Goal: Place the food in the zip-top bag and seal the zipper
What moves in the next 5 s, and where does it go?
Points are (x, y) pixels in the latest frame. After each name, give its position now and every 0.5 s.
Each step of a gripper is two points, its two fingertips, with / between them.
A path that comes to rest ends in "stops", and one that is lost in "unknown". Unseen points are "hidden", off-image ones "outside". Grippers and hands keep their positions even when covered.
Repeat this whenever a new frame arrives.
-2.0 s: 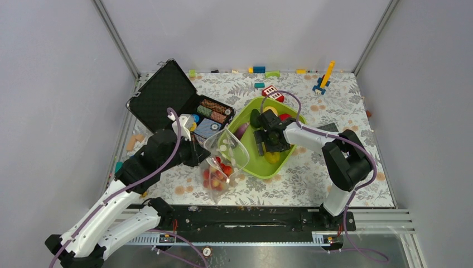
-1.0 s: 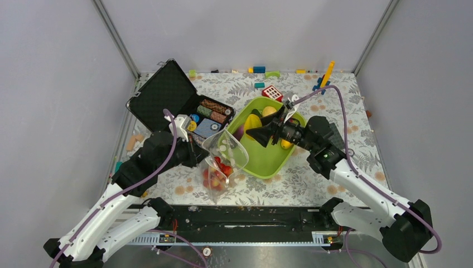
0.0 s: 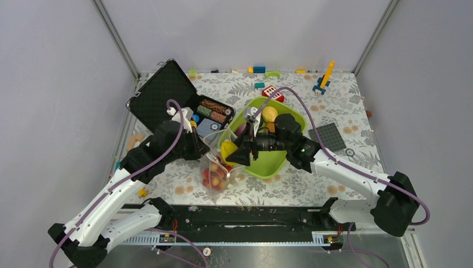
yellow star fruit: (229, 153) (225, 155) (223, 155) (224, 175) (225, 174) (225, 174) (221, 177) stops
left gripper: (210, 148)/(208, 151) (209, 148)/(208, 151) (208, 148)/(207, 151) (208, 148)/(206, 151) (207, 148)/(206, 151) (207, 148)/(205, 151) (202, 146)/(200, 149) stops
right gripper: (225, 159)/(234, 144) (222, 163)/(231, 146) (220, 164)/(229, 147) (220, 165)/(228, 146) (224, 156)/(234, 138) (228, 148)/(241, 133) (248, 139)/(263, 135) (256, 133)/(272, 132) (259, 131)/(275, 129) (258, 136)/(278, 132) (257, 137)/(277, 133)

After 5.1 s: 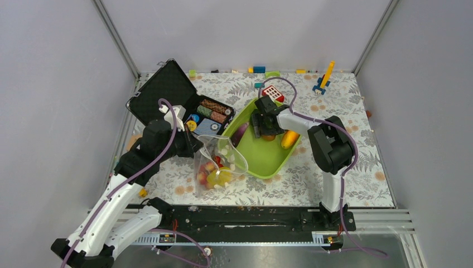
clear zip-top bag: (220, 164) (220, 164) (220, 164) (220, 164) (220, 164) (220, 164) (221, 164) (221, 164) (210, 164) stops
yellow star fruit: (220, 178) (220, 178) (220, 178) (220, 178) (220, 178) (220, 176) (220, 178) (220, 178) (211, 181) stops
brown potato: (268, 133) (267, 133) (256, 122) (237, 139) (225, 150) (223, 148) (231, 164) (229, 167) (218, 172) stops
bunch of small red fruits: (209, 172) (209, 172) (209, 172) (209, 172) (209, 172) (210, 173) (210, 173) (209, 171) (201, 168) stops
right gripper: (257, 137)/(276, 133) (258, 138)/(275, 134) (248, 131)/(262, 117) (230, 152)/(243, 131) (221, 163)/(232, 141) (221, 160)/(229, 140) (220, 162)/(226, 142) (220, 159)/(230, 140) (240, 142)/(238, 127) (248, 136)/(239, 127) (248, 135)/(239, 128)

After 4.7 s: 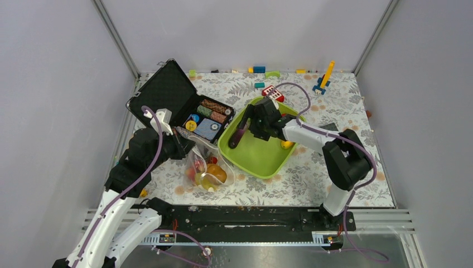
purple eggplant: (237, 136) (237, 136) (237, 136) (237, 136) (239, 137) (245, 130) (244, 121) (230, 132) (215, 156) (209, 163) (209, 155)
left gripper: (195, 142)/(194, 146) (195, 142)/(194, 146) (195, 142)/(194, 146) (195, 142)/(194, 146) (195, 142)/(194, 146) (195, 142)/(194, 146) (196, 142)/(194, 146) (199, 145)/(197, 149) (201, 151)/(200, 154) stops
right gripper: (249, 134)/(239, 128) (247, 135)/(238, 129) (246, 136)/(238, 129) (244, 137)/(238, 130) (245, 136)/(240, 130) (250, 131)/(244, 124) (247, 126)/(240, 119) (229, 140)/(228, 131) (213, 163)/(219, 152) (207, 171)/(214, 161) (205, 162)/(213, 155)

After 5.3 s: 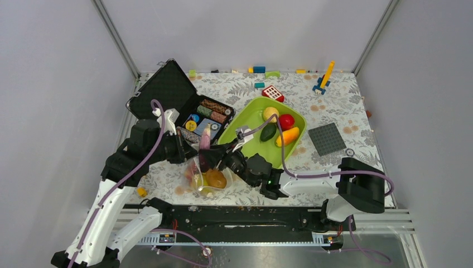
clear zip-top bag: (208, 172) (203, 170) (203, 170) (203, 170) (204, 167) (205, 164) (206, 161) (208, 158) stops
yellow star fruit: (204, 184) (204, 187) (203, 187) (202, 186) (205, 183) (208, 181) (211, 178) (213, 176) stops
brown potato: (215, 178) (214, 181) (214, 181) (214, 179) (214, 171) (214, 164) (214, 156) (214, 149) stops
purple eggplant: (205, 148) (202, 156) (198, 164) (195, 170) (197, 170) stops
bunch of small red fruits: (197, 172) (194, 172) (195, 171) (196, 170) (200, 168) (203, 167) (206, 165) (209, 164) stops
right gripper: (200, 153)/(209, 147) (197, 164)/(206, 157) (205, 171)/(204, 159) (212, 175)/(203, 159) (212, 170)/(207, 155) (213, 166)/(211, 152) (214, 161)/(215, 148) (214, 156)/(219, 144) (214, 153)/(220, 137) (247, 135)/(261, 133) (252, 132)/(267, 134)

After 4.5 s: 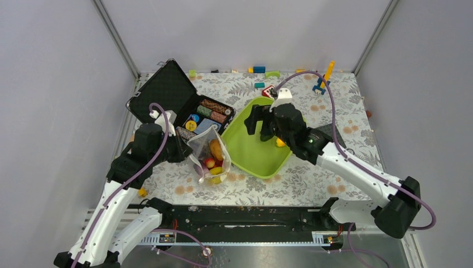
dark green avocado: (268, 132) (268, 132) (268, 132) (268, 131) (268, 129) (266, 125) (253, 118) (236, 120) (216, 139) (210, 151) (214, 160)
right gripper: (250, 134)/(264, 133) (252, 131)/(267, 134) (253, 132)/(270, 137) (253, 135)/(272, 139) (258, 135)/(273, 136) (259, 133)/(273, 131) (247, 130)/(262, 118) (232, 134)/(246, 115) (216, 152)/(224, 134) (210, 160)/(217, 145) (210, 159)/(225, 163)

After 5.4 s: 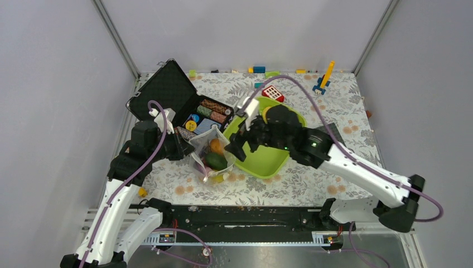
red apple: hidden (284, 124) (284, 124) (284, 124) (283, 124) (282, 123) (282, 117) (276, 112) (265, 111) (241, 122) (211, 142)
right gripper: (225, 149)/(242, 160) (258, 123)/(272, 122) (265, 120)/(284, 121) (272, 117)/(292, 120) (271, 121)/(292, 122) (271, 121)/(291, 123) (273, 115)/(290, 118) (268, 111)/(284, 116) (256, 110)/(272, 115) (234, 126)/(250, 116) (205, 151)/(217, 135)

